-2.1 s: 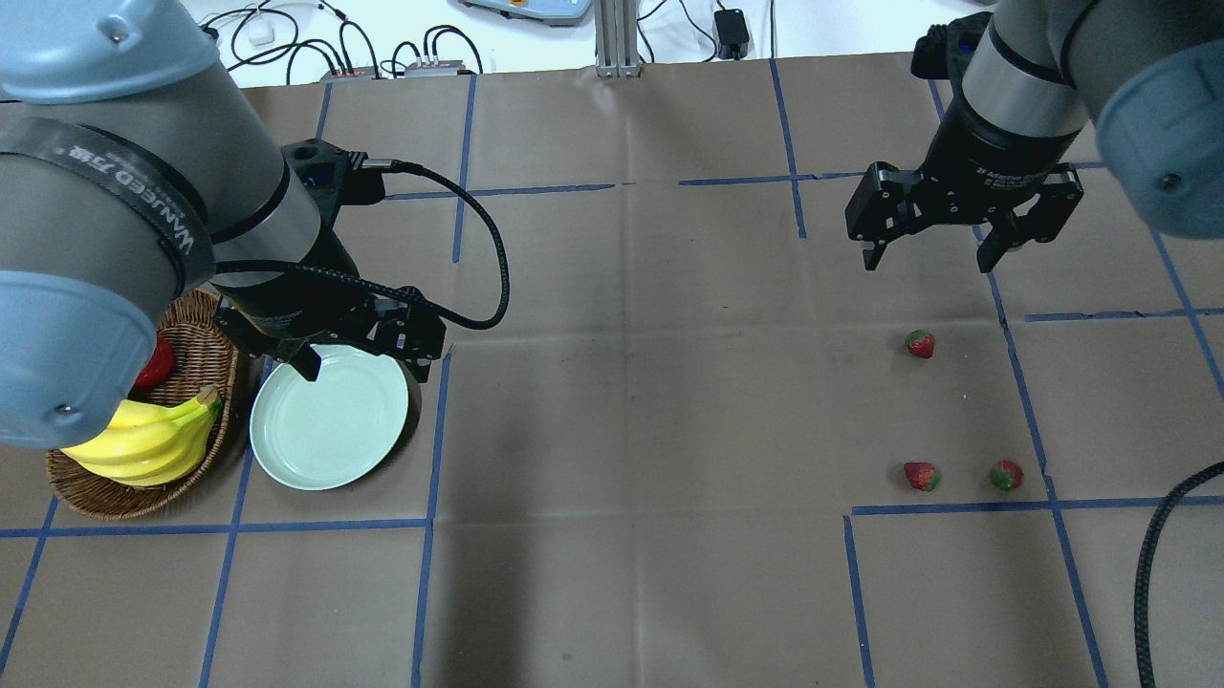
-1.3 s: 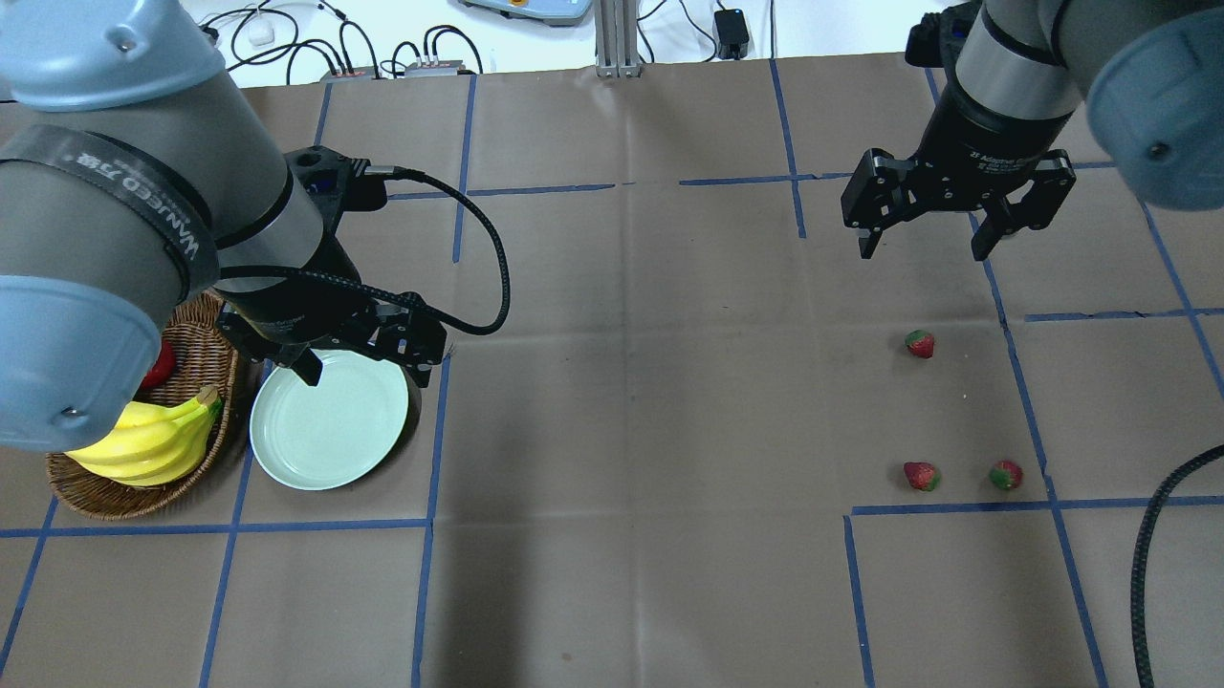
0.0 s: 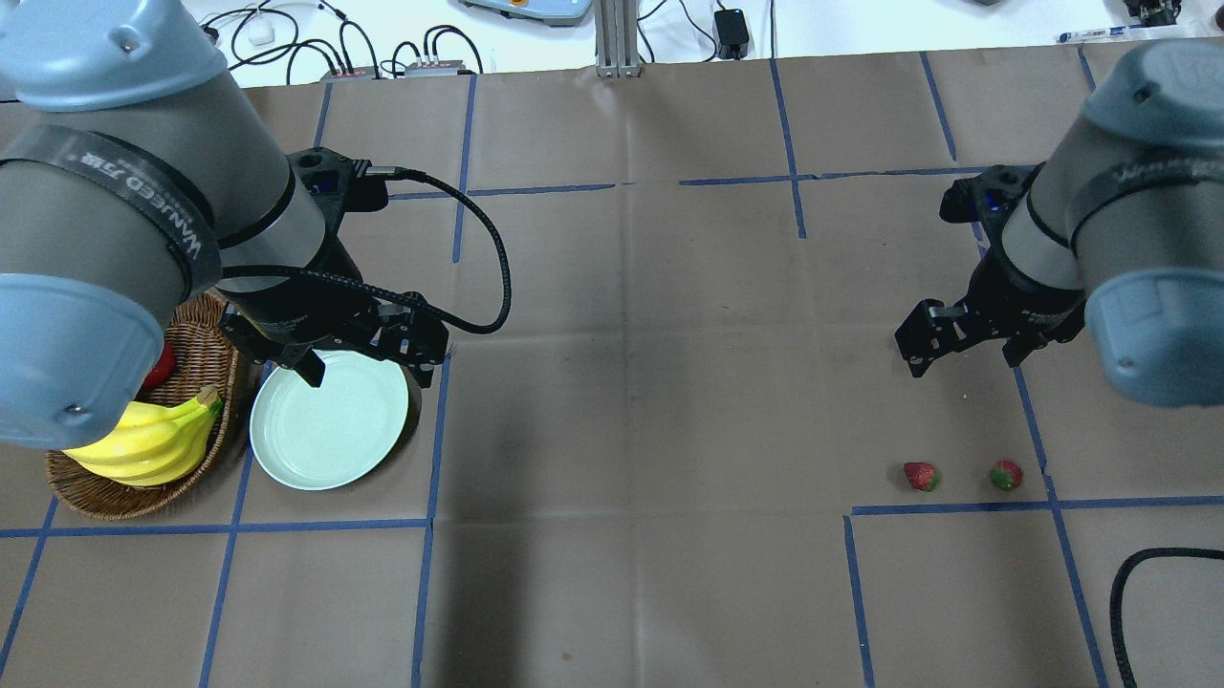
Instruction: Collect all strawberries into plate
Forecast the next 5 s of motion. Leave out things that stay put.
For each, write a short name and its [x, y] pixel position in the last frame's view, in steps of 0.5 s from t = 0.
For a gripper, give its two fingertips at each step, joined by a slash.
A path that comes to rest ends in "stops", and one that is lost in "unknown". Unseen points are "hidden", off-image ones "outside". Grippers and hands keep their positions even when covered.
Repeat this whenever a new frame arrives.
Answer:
red strawberry: [920, 476] [920, 476] [920, 476] [920, 476] [920, 476] [925, 464] [882, 413] [756, 375] [648, 354] [621, 345] [622, 341]
robot's right gripper: [916, 367]/[1004, 358] [888, 443]/[964, 429] [876, 465]/[946, 452] [881, 475]/[947, 464] [894, 483]/[937, 476] [906, 472]/[932, 468] [894, 413]/[921, 411] [741, 377]/[767, 377] [620, 360]/[643, 362] [609, 341]/[634, 343] [605, 318]/[668, 324]

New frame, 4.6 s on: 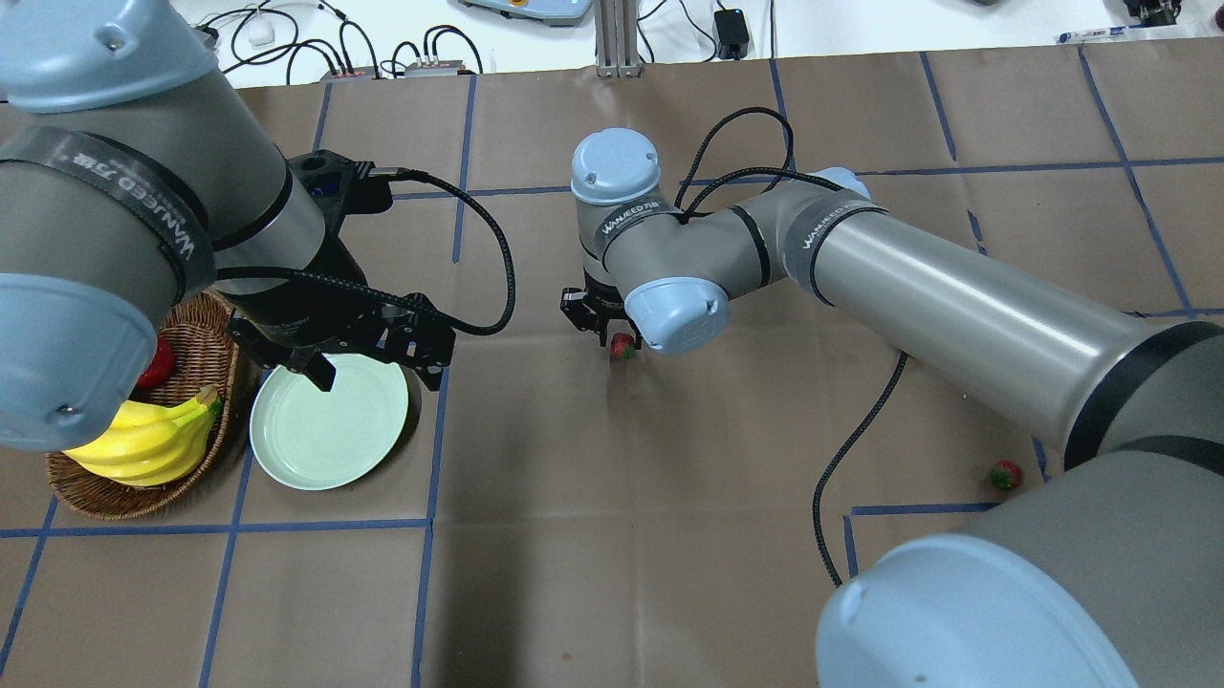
red strawberry: hidden [920, 344] [920, 344] [920, 344] [920, 344] [920, 344] [920, 344] [920, 344] [920, 344] [923, 338] [941, 309]
robot's left gripper: [337, 383]/[434, 382] [338, 383]/[435, 381] [338, 383]/[435, 381] [338, 383]/[435, 381] [349, 381]/[444, 379] [440, 357]/[520, 348] [526, 328]/[595, 320] [568, 315]/[632, 305] [588, 334]/[647, 326] [591, 340]/[646, 332] [605, 343]/[635, 339]
robot's right gripper: [608, 340]/[637, 343] [612, 311]/[679, 317] [734, 282]/[811, 284] [892, 305]/[971, 302] [919, 322]/[992, 318] [897, 334]/[966, 328] [888, 343]/[952, 337] [889, 347]/[950, 341] [895, 347]/[942, 343] [908, 341]/[931, 339] [925, 310]/[950, 308]

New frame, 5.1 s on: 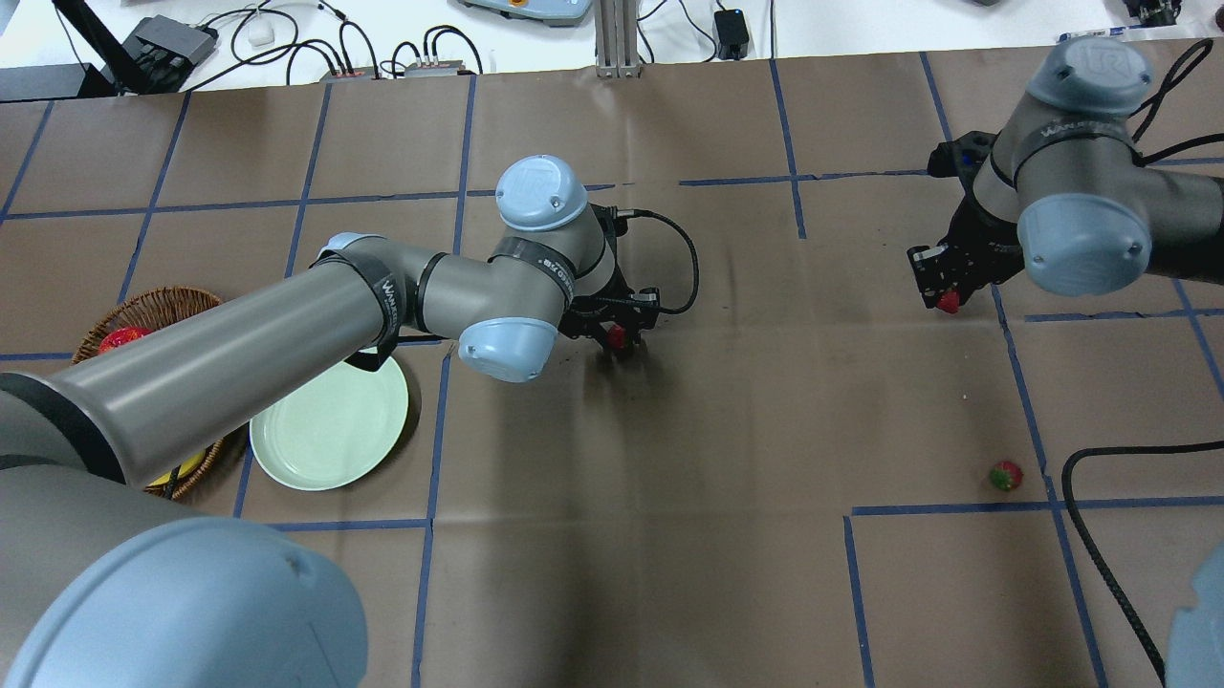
red strawberry: [620, 336] [540, 345] [484, 352] hidden hidden hidden hidden hidden hidden hidden [352, 359]
red strawberry: [947, 300] [904, 297] [835, 300] [706, 317] [618, 331] stops
robot's left gripper: [605, 339]/[635, 335] [568, 325]/[597, 325] [433, 369]/[462, 376] [343, 403]/[369, 414] [322, 400]/[354, 415] [311, 392]/[368, 415] [339, 388]/[400, 403] [435, 357]/[501, 360] [551, 323]/[616, 311] [589, 331]/[649, 308] [590, 343]/[647, 321]
robot's right gripper: [930, 301]/[956, 298] [923, 291]/[949, 288] [820, 300]/[846, 298] [687, 317]/[713, 318] [608, 328]/[631, 331] [606, 332]/[630, 335] [615, 288]/[685, 297] [763, 267]/[845, 269] [949, 332]/[1034, 329] [969, 409]/[1050, 404] [966, 442]/[1042, 440]

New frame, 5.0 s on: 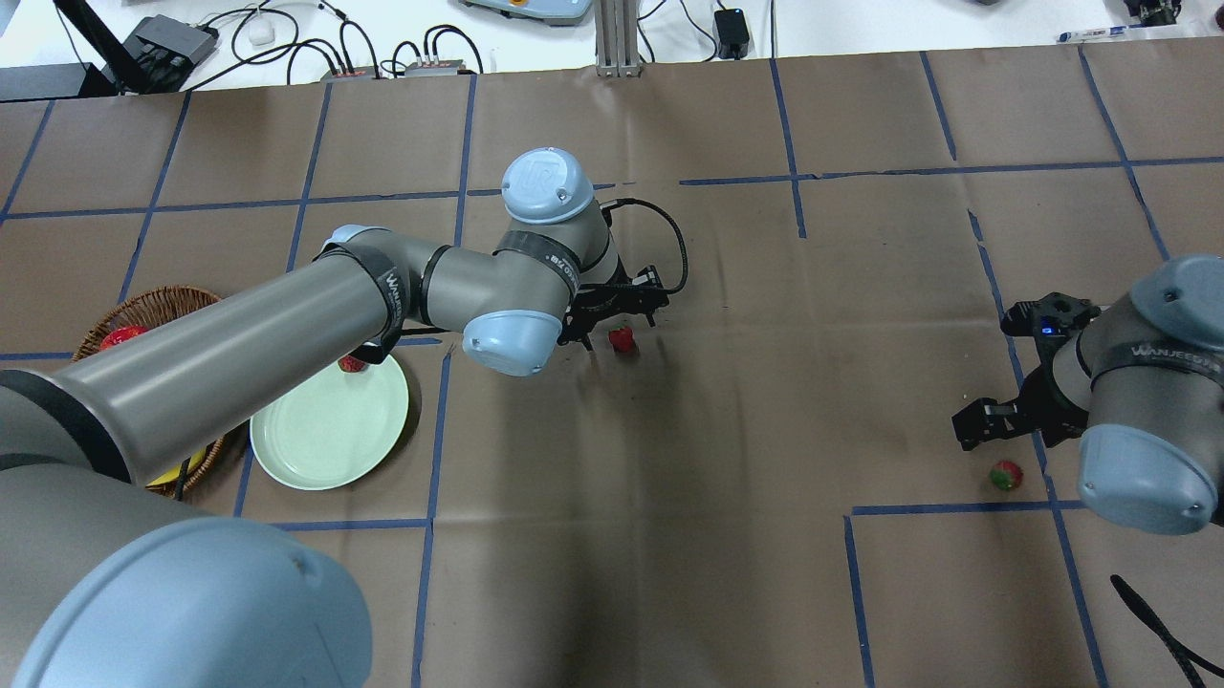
red strawberry: [622, 338] [617, 336] [583, 323] [496, 350] [408, 376] [335, 400] [348, 401] [361, 402] stops
red strawberry: [1006, 474] [1006, 474] [1006, 474] [993, 439] [981, 404] [952, 373] [830, 362] [709, 352] [622, 343] stops
robot's left gripper: [590, 343]/[647, 321] [605, 342]/[633, 331] [570, 324]/[593, 319] [418, 349]/[442, 354] [319, 411]/[342, 420] [296, 424]/[342, 443] [307, 409]/[366, 432] [331, 396]/[392, 410] [355, 382]/[417, 389] [418, 380]/[482, 382] [527, 351]/[591, 356]
robot's right gripper: [966, 442]/[1042, 440] [961, 457]/[1031, 455] [974, 466]/[1026, 465] [986, 473]/[1016, 473] [995, 439]/[1023, 438] [932, 359]/[960, 358] [744, 317]/[771, 317] [621, 331]/[645, 332] [608, 337]/[638, 339] [629, 291]/[700, 298] [773, 241]/[858, 247]

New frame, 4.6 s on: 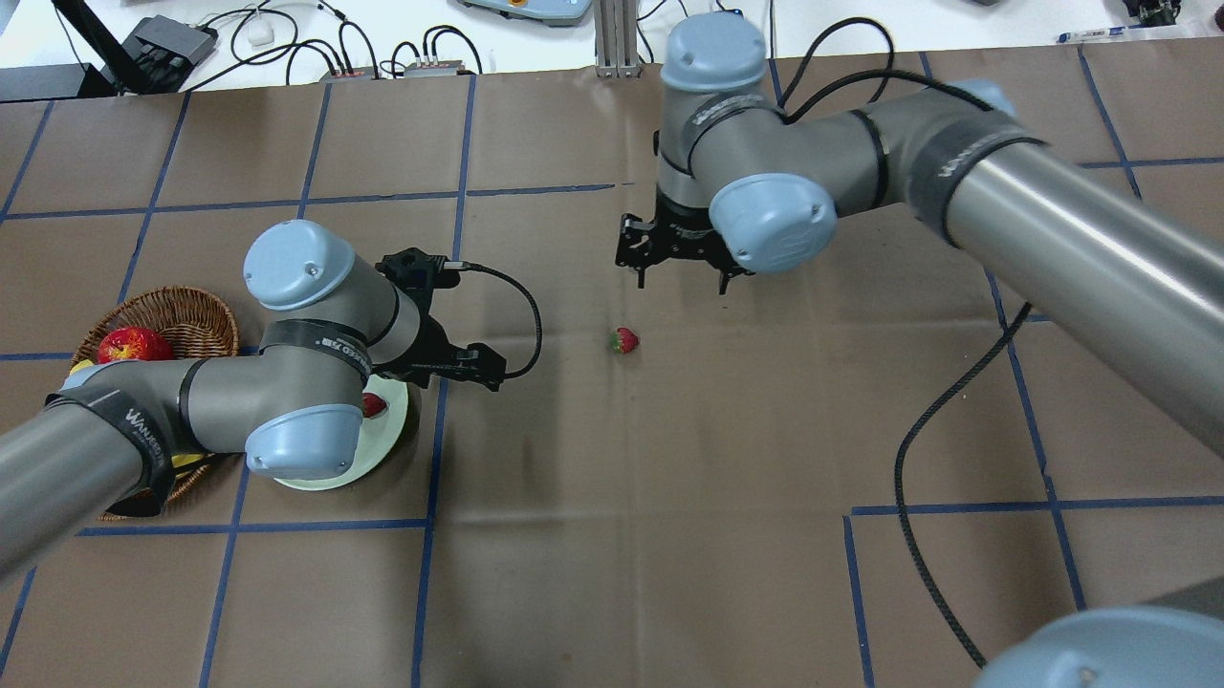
red strawberry: [624, 340] [624, 340] [624, 340] [624, 340] [624, 340] hidden hidden hidden hidden [327, 466] [327, 466]
robot's left gripper: [431, 380]/[495, 382] [544, 343]/[608, 350] [602, 333]/[660, 347] [601, 336]/[650, 352] [610, 334]/[631, 341] [524, 330]/[546, 340] [381, 398]/[402, 410] [319, 436]/[339, 448] [282, 423]/[320, 446] [290, 392]/[355, 417] [338, 371]/[419, 384]
robot's right gripper: [647, 282]/[720, 289] [790, 238]/[877, 244] [834, 237]/[933, 241] [857, 269]/[959, 266] [871, 252]/[976, 249] stops

